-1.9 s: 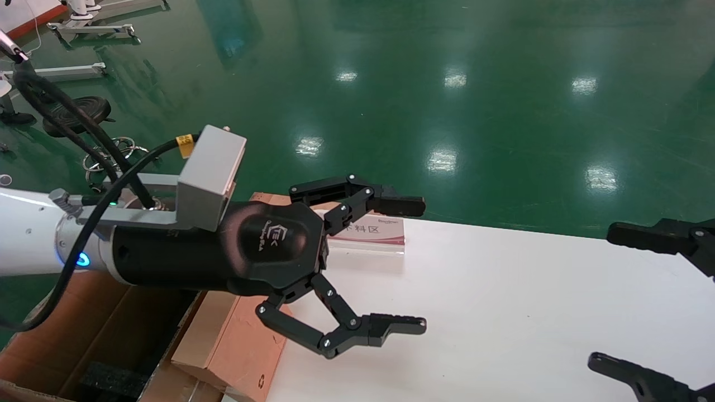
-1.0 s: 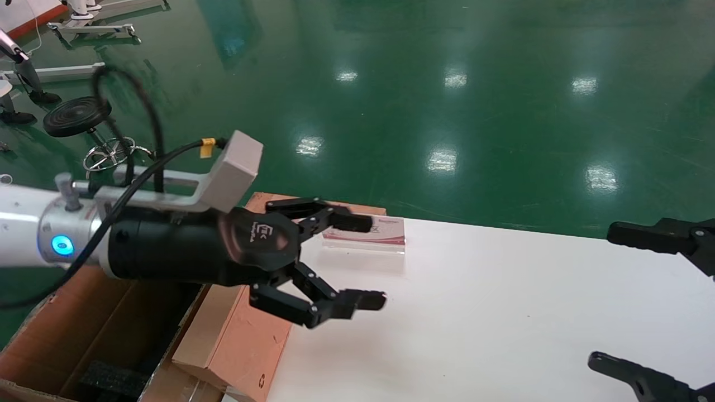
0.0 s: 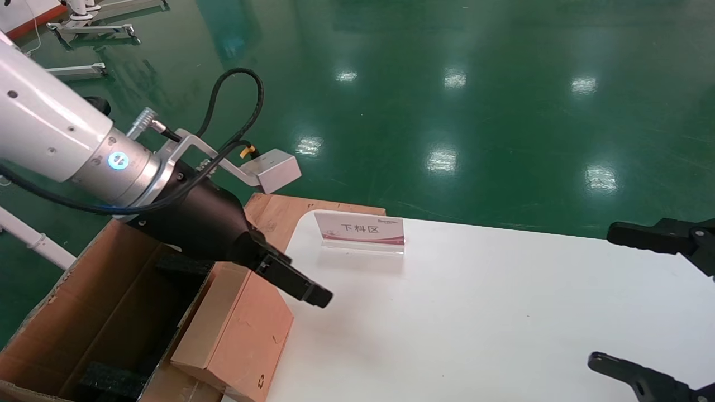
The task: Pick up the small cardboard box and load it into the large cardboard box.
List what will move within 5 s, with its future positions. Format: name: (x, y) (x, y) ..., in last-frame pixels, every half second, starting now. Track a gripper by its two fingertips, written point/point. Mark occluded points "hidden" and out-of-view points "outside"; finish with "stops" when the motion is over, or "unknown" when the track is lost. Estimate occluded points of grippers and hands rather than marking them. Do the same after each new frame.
small cardboard box: (234, 327) (234, 327) (234, 327) (234, 327) (233, 327) (232, 327) (234, 327) (234, 327) (232, 327) (230, 292) (229, 233)
robot's left gripper: (330, 310)/(304, 275) (276, 323)/(243, 289) (232, 338)/(194, 305) (224, 369)/(187, 336) (226, 362)/(193, 331) (239, 339)/(210, 309) (245, 348)/(216, 317) (247, 352)/(219, 321) (246, 350)/(221, 322) (244, 346)/(227, 328) (244, 297)/(235, 287)
robot's right gripper: (684, 380)/(693, 256) (684, 380)/(693, 256) (684, 380)/(693, 256) (684, 380)/(693, 256) (684, 380)/(693, 256) (684, 380)/(693, 256) (684, 380)/(693, 256) (683, 379)/(693, 257) (676, 369)/(686, 260) (660, 339)/(667, 275) (654, 314)/(657, 294)

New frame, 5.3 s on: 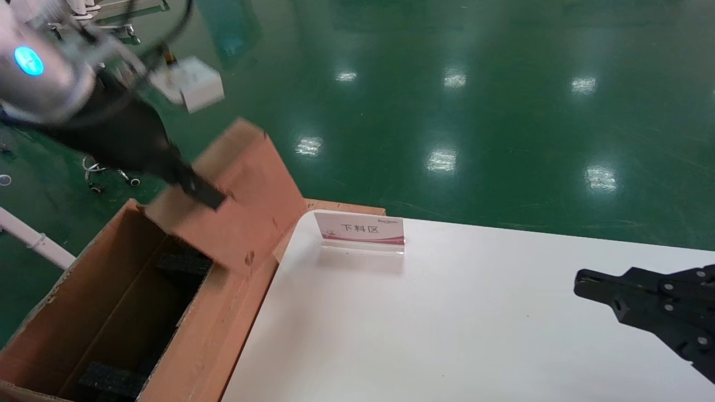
small cardboard box: (228, 198) (161, 179) (94, 238) (82, 310) (72, 344) (40, 333) (55, 285) (78, 268) (83, 288) (74, 297) (70, 306)
robot's left gripper: (233, 217)/(225, 207) (163, 166)/(151, 155) (109, 238)/(96, 230) (90, 308)/(79, 301) (68, 354)/(57, 348) (42, 336)/(31, 330) (62, 286)/(51, 280) (74, 269)/(65, 265) (82, 297)/(74, 293) (75, 295)/(67, 292) (71, 309)/(63, 306)
robot's right gripper: (654, 307)/(655, 299) (654, 306)/(655, 300) (654, 308)/(655, 299) (656, 324)/(660, 285) (668, 356)/(677, 266) (681, 376)/(691, 257) stops

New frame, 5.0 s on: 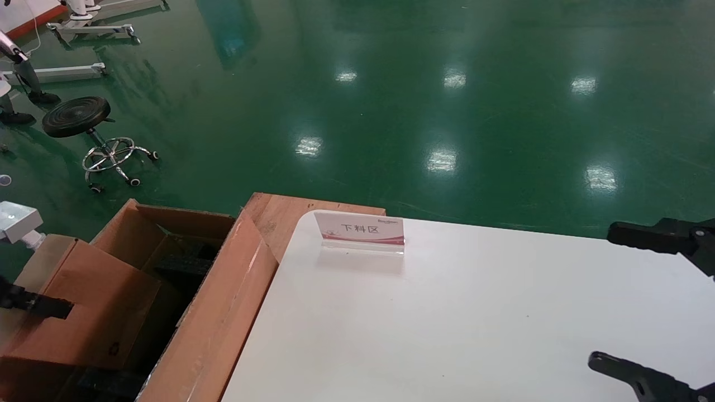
small cardboard box: (70, 306) (73, 309) (76, 310) (76, 314) (82, 319) (115, 326) (147, 334) (160, 337) stops
robot's left gripper: (71, 309)/(63, 306) (72, 309)/(64, 306) (75, 312)/(68, 308) (76, 318)/(69, 315) (78, 320)/(68, 316) (82, 323)/(61, 313) (115, 285)/(84, 265) (187, 223)/(159, 192) (224, 220)/(199, 186) (293, 245)/(278, 204) (364, 282)/(357, 228)

